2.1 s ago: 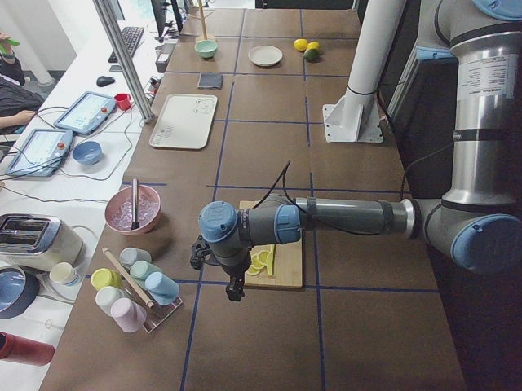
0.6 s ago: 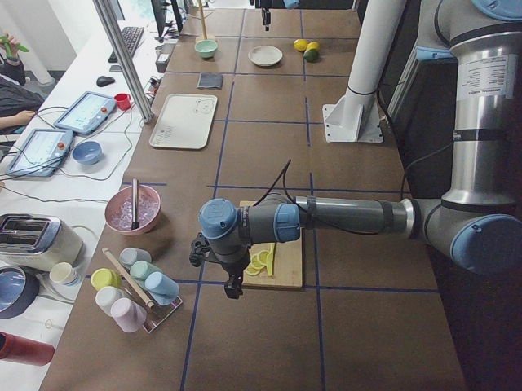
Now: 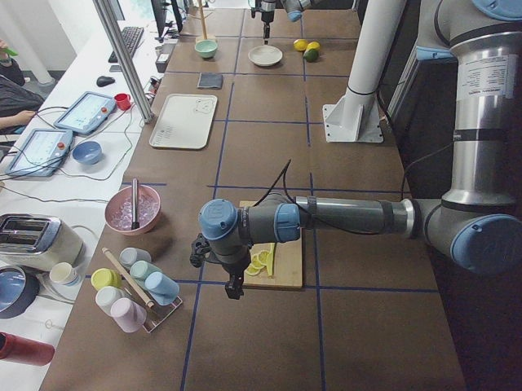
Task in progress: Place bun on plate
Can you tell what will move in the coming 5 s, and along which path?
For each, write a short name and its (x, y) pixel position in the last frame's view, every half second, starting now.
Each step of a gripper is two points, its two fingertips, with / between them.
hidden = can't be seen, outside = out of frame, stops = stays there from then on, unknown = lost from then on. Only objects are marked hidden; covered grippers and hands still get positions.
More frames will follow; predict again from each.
round cream plate: (265, 55) (265, 55) (265, 57) (265, 59) (254, 71) (255, 97) (260, 116) stops
robot's left gripper: (241, 294)/(248, 264) (242, 295)/(250, 266) (243, 296)/(250, 266) (243, 296)/(250, 266) (243, 295)/(250, 266) (243, 295)/(250, 265) (243, 295)/(250, 265) (243, 293)/(251, 264) (243, 289)/(250, 260) (243, 288)/(250, 259) (234, 280)/(243, 252)
robot's right gripper: (265, 45)/(264, 40) (266, 50)/(265, 46) (266, 50)/(266, 49) (262, 49)/(262, 49) (253, 64)/(253, 63) (253, 90)/(253, 90) (263, 108)/(264, 107) (263, 107)/(263, 106) (259, 104)/(260, 102) (245, 84)/(249, 76) (236, 54)/(237, 46)

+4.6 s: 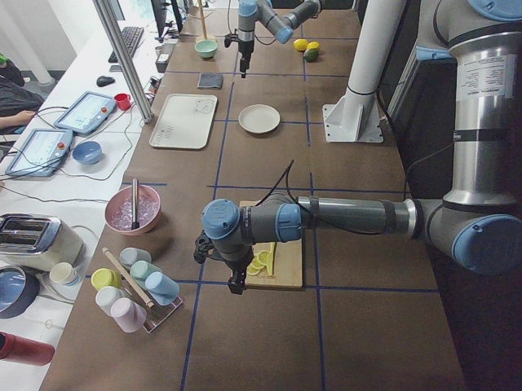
small white bun: hidden hidden hidden hidden (265, 207) (265, 207) (265, 207) (265, 207) (265, 207) (262, 184) (259, 160)
robot's left gripper: (243, 288)/(251, 259) (231, 279)/(241, 251) (218, 272)/(231, 246) (215, 268)/(229, 242) (224, 232)/(234, 210) (241, 214)/(247, 194) (256, 212)/(260, 193) (259, 218)/(263, 200) (264, 215)/(266, 206) (264, 204)/(265, 200) (251, 172)/(252, 168)
robot's right gripper: (243, 79)/(247, 71) (236, 49)/(236, 41) (244, 23)/(241, 15) (263, 8)/(260, 2) (269, 6)/outside stops

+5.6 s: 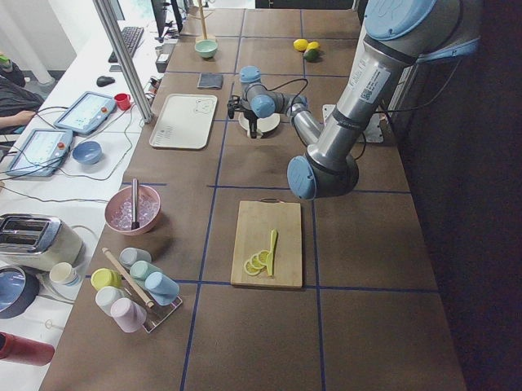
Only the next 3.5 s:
small white bun: (255, 134) (261, 123) (264, 117) (265, 118) (265, 118) hidden (265, 118) (265, 118)
robot's left gripper: (254, 140)/(254, 136) (262, 124)/(261, 121) (265, 122)/(265, 117) (262, 124)/(261, 112) (257, 133)/(259, 119) (242, 175)/(251, 158) (234, 241)/(244, 217) (250, 278)/(255, 250)

